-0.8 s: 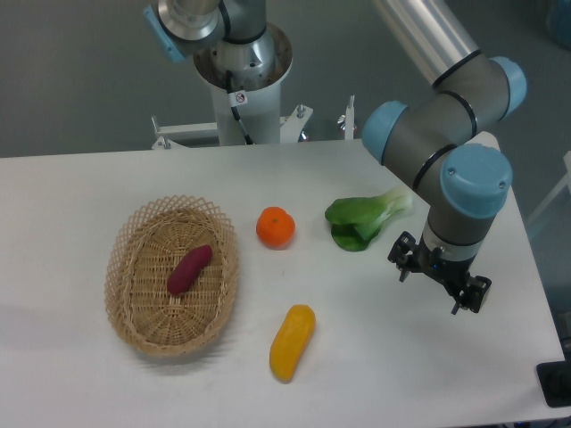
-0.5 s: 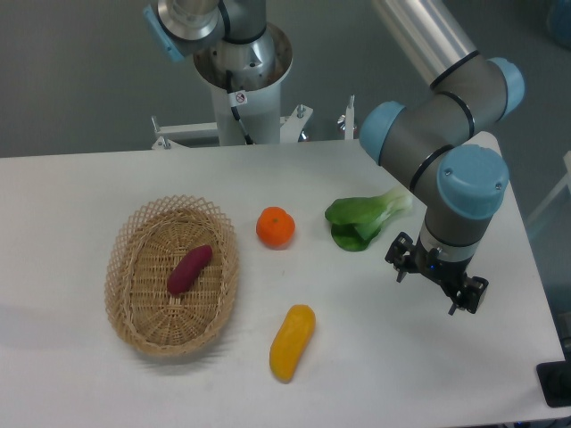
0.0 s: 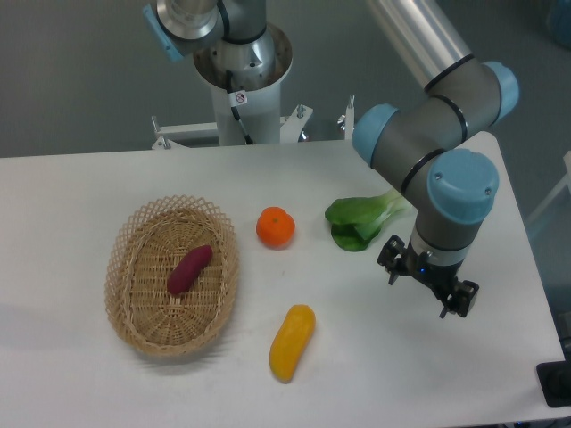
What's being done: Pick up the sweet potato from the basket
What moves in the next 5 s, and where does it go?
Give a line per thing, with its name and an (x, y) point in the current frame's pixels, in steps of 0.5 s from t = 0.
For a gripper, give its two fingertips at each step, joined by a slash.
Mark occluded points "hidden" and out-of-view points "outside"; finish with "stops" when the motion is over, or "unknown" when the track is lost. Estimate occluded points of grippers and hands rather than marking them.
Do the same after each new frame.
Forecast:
purple sweet potato: (189, 269) (189, 269) (189, 269) (189, 269) (189, 269) (189, 269) (189, 269) (189, 269) (189, 269) (187, 271) (199, 280)
gripper: (446, 312)/(398, 281) (414, 324)/(368, 292) (346, 339)/(299, 309) (275, 307)/(230, 278) (212, 276)/(172, 247) (202, 282)/(161, 256) (200, 283)/(159, 260) (202, 282)/(161, 261) (202, 281)/(168, 263) (183, 276)/(183, 276) (192, 282)/(192, 282)

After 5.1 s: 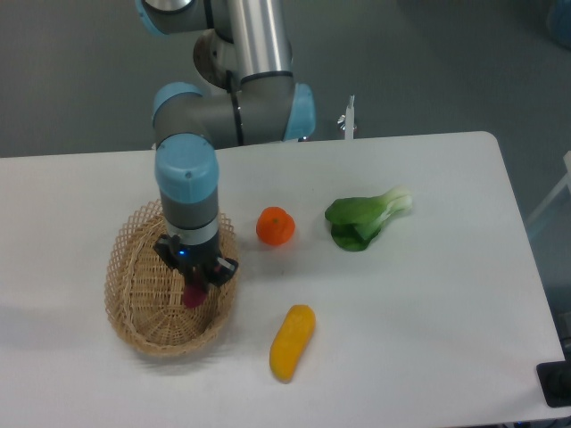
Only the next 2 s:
purple sweet potato: (203, 282) (255, 301) (332, 293) (402, 287) (441, 288)
gripper: (198, 284)/(198, 284) (248, 306)/(248, 306) (329, 293)/(329, 293) (410, 287)/(410, 287) (440, 294)/(440, 294)

